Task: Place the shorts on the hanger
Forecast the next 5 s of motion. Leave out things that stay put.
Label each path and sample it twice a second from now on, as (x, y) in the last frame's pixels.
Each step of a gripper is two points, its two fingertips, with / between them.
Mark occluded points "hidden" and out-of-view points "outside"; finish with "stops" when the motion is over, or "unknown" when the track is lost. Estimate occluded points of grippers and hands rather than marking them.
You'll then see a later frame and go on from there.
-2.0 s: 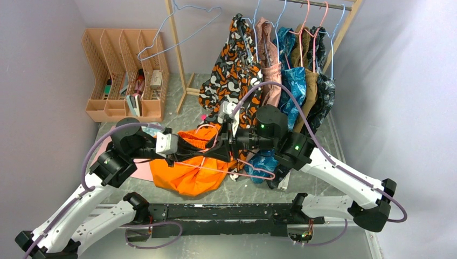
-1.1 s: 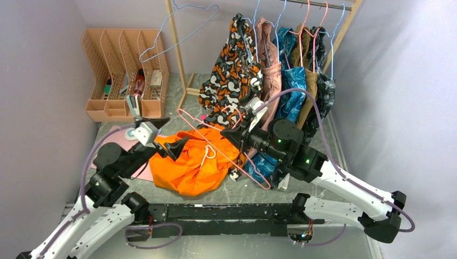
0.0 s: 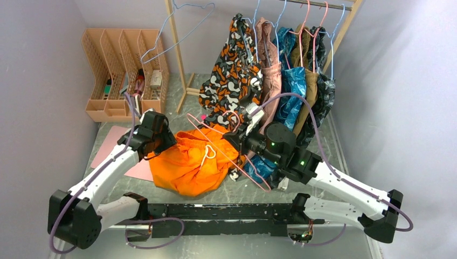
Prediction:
orange shorts: (194, 163) (194, 162) (194, 162) (194, 162) (192, 162) (192, 162) (191, 157) (191, 143) (193, 156) stops
pink wire hanger: (231, 145) (232, 145) (231, 146) (232, 147) (234, 147) (235, 147) (238, 141) (248, 124) (243, 142) (232, 154) (218, 148)
robot's left gripper: (167, 147)/(176, 141) (174, 143)/(174, 143) (168, 167)/(171, 165) (162, 151)/(173, 141) (170, 149)/(181, 141) (170, 150)/(183, 141) (178, 149)/(178, 149) (179, 95)/(179, 95) (178, 131)/(179, 131) stops
robot's right gripper: (224, 134)/(224, 134) (225, 134)/(225, 134) (224, 135)/(224, 134) (224, 137)/(224, 137) (227, 136)/(227, 136) (228, 136)/(228, 136) (228, 136)/(228, 136) (242, 116)/(242, 116) (237, 131)/(237, 131) (223, 149)/(223, 149) (209, 142)/(209, 142)

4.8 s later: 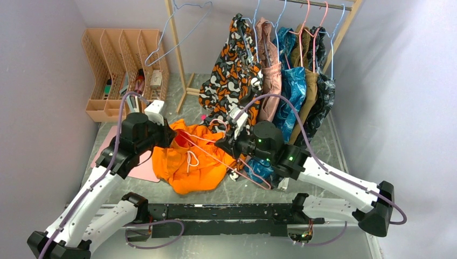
orange shorts: (193, 158) (191, 155) (187, 143) (185, 120) (191, 123) (200, 142) (198, 141) (195, 140) (190, 137) (179, 127) (177, 119)
pink wire hanger: (224, 150) (205, 143) (198, 128) (208, 106) (224, 108) (235, 124) (233, 125) (232, 127) (230, 128) (222, 125) (211, 124)
robot's left gripper: (176, 132)/(176, 132) (182, 128)/(183, 129) (187, 121)/(187, 121) (171, 108)/(183, 124) (131, 107)/(149, 132) (143, 102)/(156, 118) (173, 97)/(181, 104) (178, 102)/(179, 102) (168, 84)/(169, 85) (183, 66)/(183, 67) (171, 48)/(172, 48)
robot's right gripper: (215, 142)/(215, 142) (196, 133)/(196, 133) (194, 119)/(194, 119) (213, 102)/(213, 102) (243, 104)/(243, 104) (246, 118)/(246, 118) (244, 119)/(244, 119) (242, 119)/(242, 119) (238, 119)/(238, 119) (230, 117)/(230, 117) (225, 113)/(226, 113)

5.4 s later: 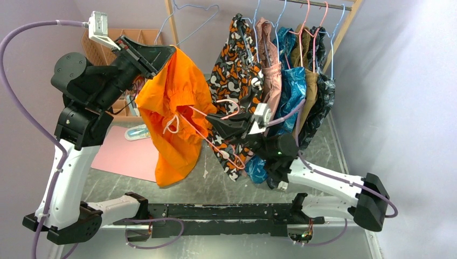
orange shorts: (174, 112) (170, 118) (166, 123) (173, 122) (185, 117) (186, 118) (185, 119) (186, 117) (191, 111) (195, 109) (203, 120)
pink wire hanger: (201, 123) (197, 124) (194, 124) (200, 122) (209, 117) (208, 116) (208, 116) (210, 112) (214, 102) (219, 98) (230, 108)
robot's left gripper: (175, 46)/(175, 46) (170, 49)/(170, 48) (171, 52)/(175, 51) (153, 70)/(170, 73) (171, 96)/(189, 107) (186, 102)/(205, 117) (195, 102)/(197, 103) (205, 98)/(205, 98) (223, 109)/(224, 109) (207, 105)/(226, 115) (168, 110)/(179, 132)
robot's right gripper: (207, 115)/(207, 115) (206, 107)/(206, 107) (193, 114)/(193, 114) (208, 110)/(208, 110) (212, 103)/(212, 103) (208, 101)/(208, 101) (207, 103)/(207, 103) (210, 102)/(210, 102) (216, 92)/(216, 92) (226, 92)/(226, 92) (243, 102)/(243, 102)

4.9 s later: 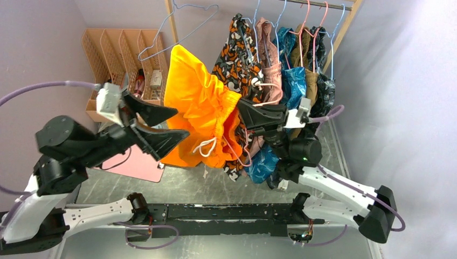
orange shorts: (199, 114) (211, 138) (216, 161) (209, 172) (204, 178) (204, 179) (203, 176) (200, 166) (199, 167) (193, 165) (195, 157)
pink wire hanger: (224, 102) (236, 123) (234, 142) (229, 153) (227, 160) (226, 160) (225, 160) (223, 162) (221, 166) (220, 159) (221, 149)
robot's left gripper: (180, 110)/(191, 130) (145, 102)/(161, 125) (186, 96)/(194, 134) (211, 130)/(214, 160) (208, 141)/(211, 163) (198, 148)/(199, 154) (207, 144)/(207, 144) (204, 121)/(204, 121) (227, 117)/(228, 117) (221, 99)/(236, 116) (157, 86)/(175, 105)
robot's right gripper: (238, 98)/(238, 98) (259, 120)/(259, 120) (236, 134)/(236, 134) (229, 145)/(229, 145) (228, 147)/(228, 147) (227, 148)/(227, 148) (225, 148)/(225, 148) (223, 153)/(223, 153) (222, 157)/(222, 157) (227, 154)/(227, 154) (235, 138)/(235, 138)

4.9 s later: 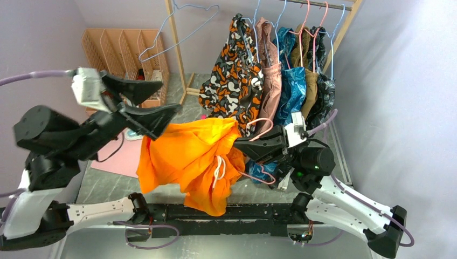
orange shorts: (193, 159) (210, 145) (211, 149) (213, 147) (213, 148) (210, 150) (205, 150) (212, 156) (219, 156) (210, 162) (208, 170)
pink wire hanger: (219, 151) (233, 137) (236, 140) (239, 137) (241, 138) (241, 141) (241, 142) (243, 141) (242, 140) (233, 144) (231, 147)
robot's left gripper: (165, 82)/(183, 103) (146, 110)/(165, 123) (155, 112)/(174, 123) (159, 111)/(172, 123) (155, 111)/(170, 121) (170, 121)/(172, 123) (138, 99)/(139, 99) (162, 97)/(185, 111) (109, 92)/(131, 114) (219, 113)/(224, 145) (217, 128)/(219, 148)
robot's right gripper: (234, 140)/(234, 140) (244, 129)/(244, 129) (246, 132)/(246, 132) (249, 130)/(249, 130) (251, 132)/(252, 132) (250, 135)/(250, 135) (247, 137)/(247, 137) (253, 136)/(253, 136) (251, 128)/(251, 128) (240, 134)/(240, 134) (235, 140)/(235, 140)

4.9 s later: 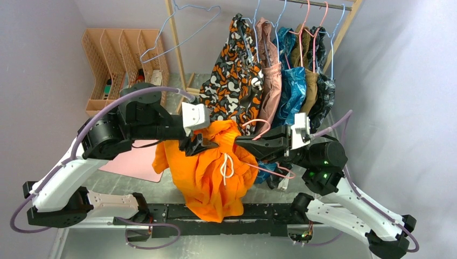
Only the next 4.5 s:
orange shorts: (208, 169) (207, 172) (206, 174) (207, 175) (207, 174) (206, 174) (203, 173) (195, 169) (174, 162) (164, 163)
pink wire hanger: (231, 147) (228, 149) (226, 150) (226, 149) (227, 146) (229, 145) (220, 145) (194, 144) (159, 137) (158, 137)
robot's left gripper: (218, 125)/(220, 145) (219, 137)/(220, 148) (222, 149)/(222, 151) (218, 149)/(218, 151) (220, 147)/(220, 149) (224, 143)/(225, 150) (228, 147)/(228, 149) (203, 138)/(203, 139) (153, 132)/(154, 133) (151, 132)/(152, 133)
robot's right gripper: (236, 139)/(236, 139) (231, 141)/(231, 141) (226, 141)/(226, 141) (236, 142)/(237, 131) (231, 131)/(231, 131) (231, 131)/(231, 131) (229, 132)/(229, 132) (227, 139)/(232, 116) (229, 130)/(242, 115) (214, 140)/(222, 126)

